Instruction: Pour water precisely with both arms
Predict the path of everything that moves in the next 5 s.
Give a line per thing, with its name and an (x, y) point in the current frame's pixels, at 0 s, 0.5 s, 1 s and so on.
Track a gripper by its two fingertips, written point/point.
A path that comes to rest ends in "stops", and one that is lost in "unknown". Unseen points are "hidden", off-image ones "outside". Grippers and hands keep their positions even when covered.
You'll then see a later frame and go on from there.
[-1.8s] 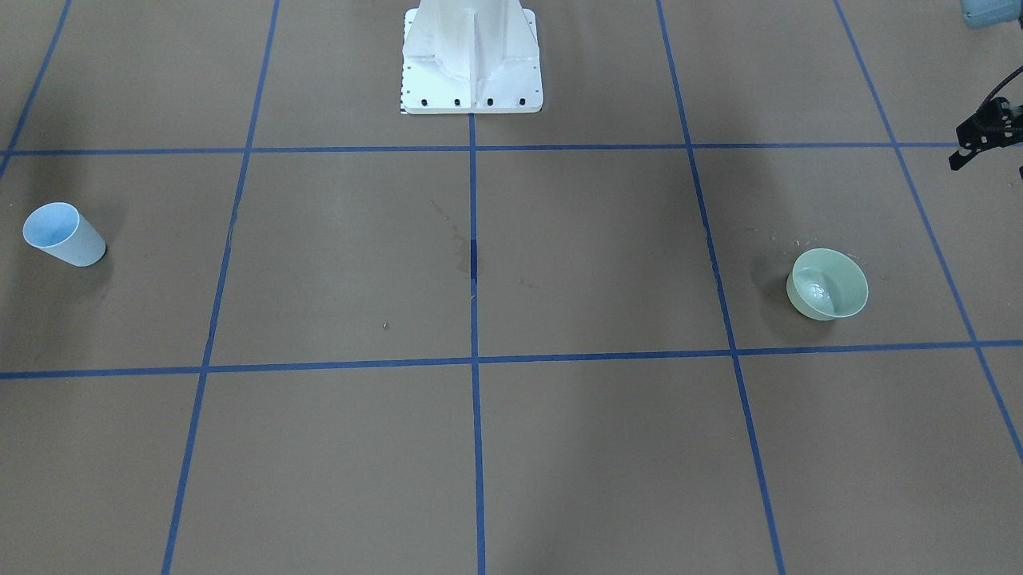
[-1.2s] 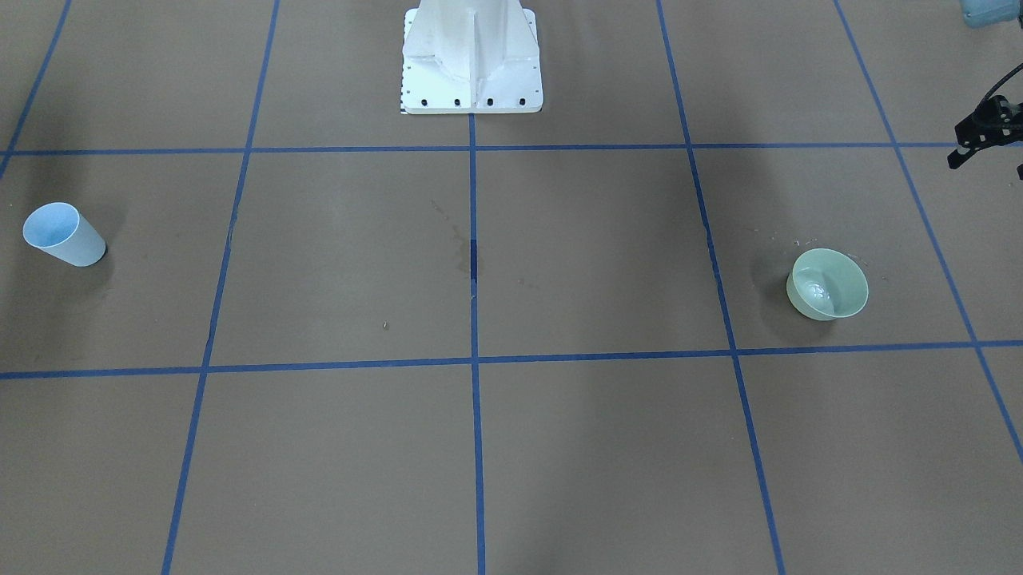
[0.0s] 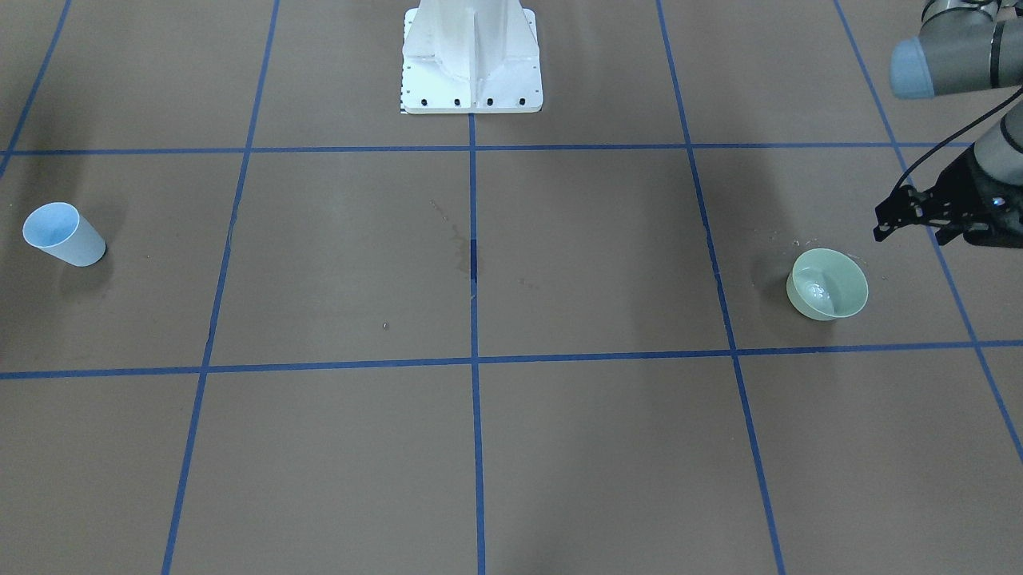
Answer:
pale green bowl: (826, 284) (826, 284) (822, 284) (818, 284) (775, 278) (678, 264) (605, 254) (540, 245) (475, 237) (460, 236) (463, 237)
robot's left gripper: (925, 263)/(868, 260) (920, 283)/(864, 282) (901, 291)/(849, 290) (871, 290)/(838, 289) (817, 278)/(816, 278) (728, 265)/(726, 265) (560, 232)/(558, 232) (500, 227)/(498, 227) (496, 229)/(494, 229) (501, 230)/(497, 230) (526, 220)/(481, 219)

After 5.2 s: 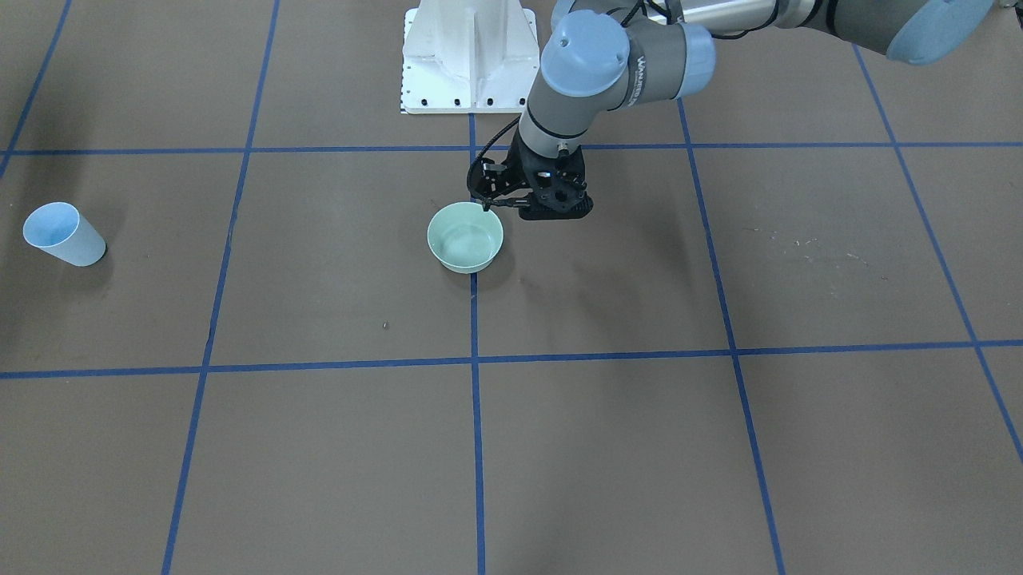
robot's left gripper: (545, 202)/(490, 203) (611, 189)/(556, 193) (622, 192)/(568, 197) (621, 192)/(567, 198) (626, 196)/(572, 202) (632, 200)/(577, 206) stops
robot's right gripper: outside outside outside outside (25, 182)/outside (62, 197)/(9, 231) (65, 202)/(13, 236) (66, 197)/(16, 231) (81, 203)/(31, 236) (86, 202)/(38, 236) (78, 210)/(28, 242)

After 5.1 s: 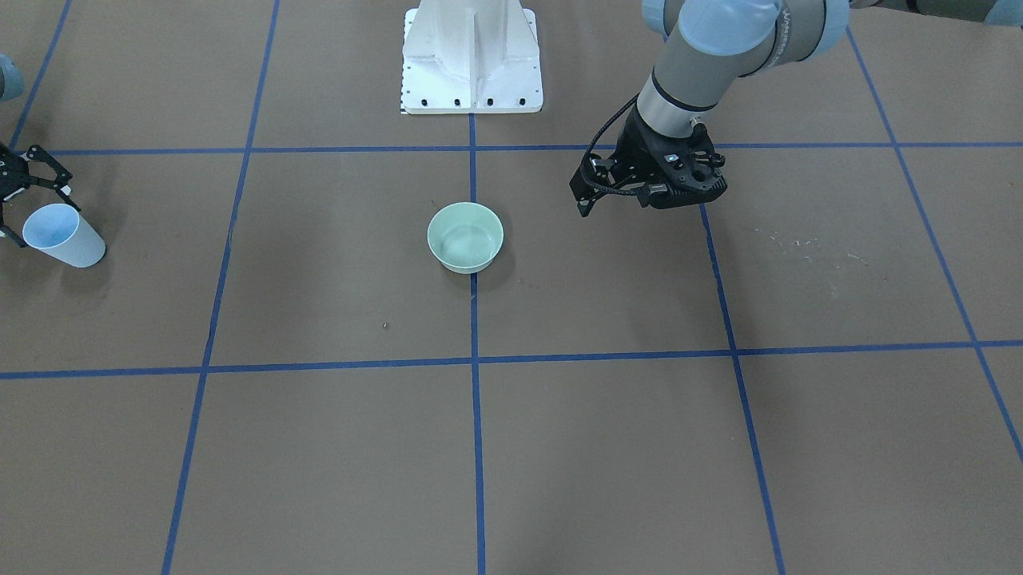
light blue cup: (64, 235) (64, 235) (64, 235) (65, 235) (68, 235) (79, 237) (127, 252) (183, 262) (312, 238) (379, 202) (399, 194)
robot's left gripper: (640, 202)/(586, 209) (642, 202)/(588, 210) (644, 202)/(589, 211) (646, 203)/(591, 212) (648, 201)/(593, 211) (648, 201)/(593, 210) (654, 202)/(598, 212) (695, 225)/(636, 233) (759, 259)/(697, 266) (795, 280)/(732, 287) (805, 282)/(742, 288)
robot's right gripper: (78, 212)/(28, 244) (83, 216)/(33, 248) (88, 217)/(39, 249) (92, 220)/(44, 252) (94, 224)/(52, 252) (104, 226)/(66, 253) (139, 237)/(100, 265) (204, 256)/(164, 284) (331, 234)/(293, 258) (403, 194)/(369, 213) (424, 188)/(393, 205)

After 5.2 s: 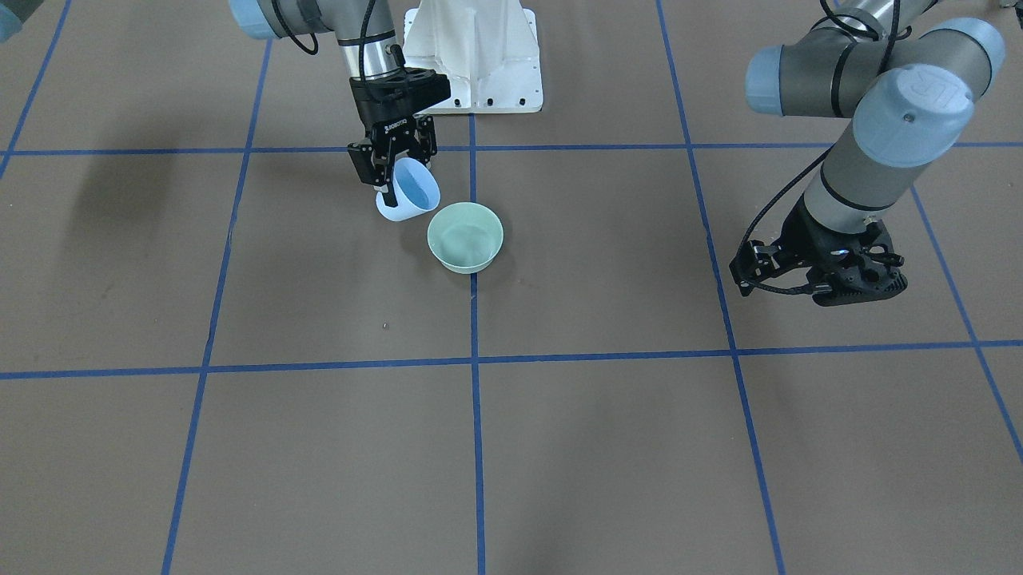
light blue cup: (409, 190) (412, 194) (414, 198) (414, 199) (410, 197) (408, 196) (406, 195) (415, 199) (425, 203) (364, 201) (304, 199)
robot's right gripper: (423, 189)/(393, 205) (428, 188)/(402, 203) (429, 197)/(406, 212) (422, 196)/(400, 212) (423, 195)/(404, 211) (424, 195)/(406, 211) (416, 191)/(401, 207) (420, 190)/(404, 206) (436, 198)/(416, 215) (432, 193)/(404, 210) (368, 187)/(333, 208)

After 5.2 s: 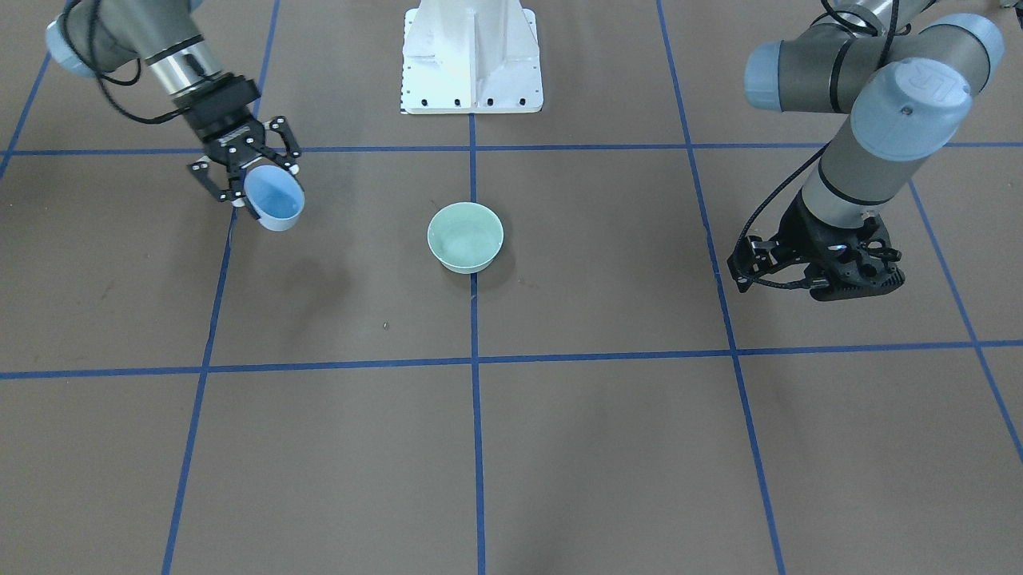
light blue cup: (275, 198) (183, 207) (91, 216) (45, 222) (44, 225) (48, 227) (56, 229) (64, 230) stops
robot's right gripper: (299, 194)/(262, 217) (146, 223)/(107, 250) (80, 213)/(43, 241) (66, 212)/(28, 239) (69, 216)/(30, 244) (74, 216)/(36, 244) (84, 219)/(48, 247) (90, 219)/(55, 248) (91, 220)/(55, 248) (90, 218)/(50, 249) (88, 211)/(41, 249)

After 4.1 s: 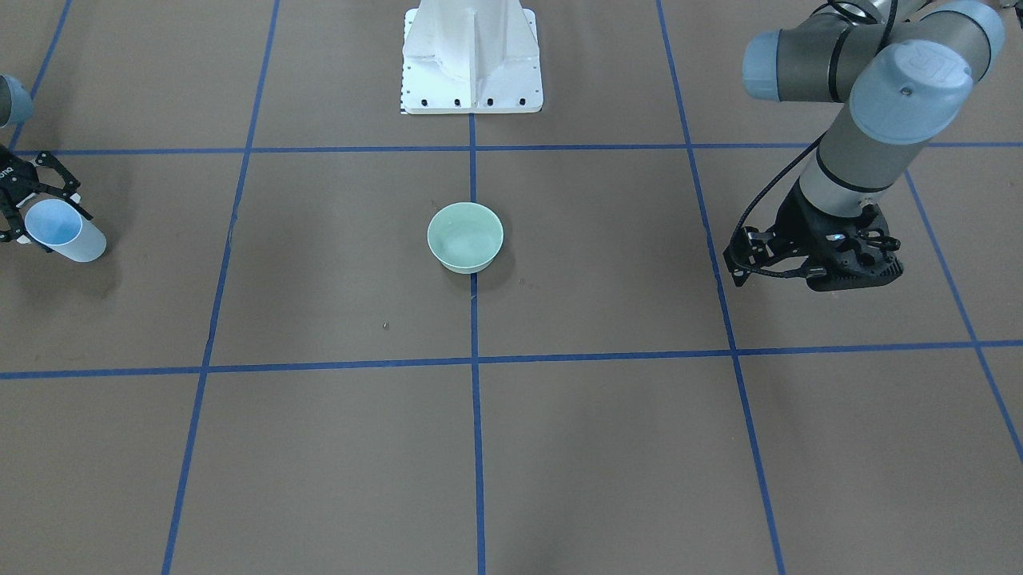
robot's left gripper: (802, 274)/(738, 279) (801, 274)/(738, 279) (800, 273)/(737, 278) (800, 272)/(736, 277) (801, 270)/(737, 275) (806, 270)/(741, 275) (828, 279)/(761, 279) (884, 285)/(813, 280) (977, 271)/(904, 263) (1008, 240)/(942, 237) outside/(976, 221)
robot's right gripper: (91, 220)/(55, 248) (90, 217)/(49, 249) (87, 208)/(39, 246) (73, 183)/(27, 223) (51, 172)/(3, 211) (29, 184)/outside outside outside outside outside outside

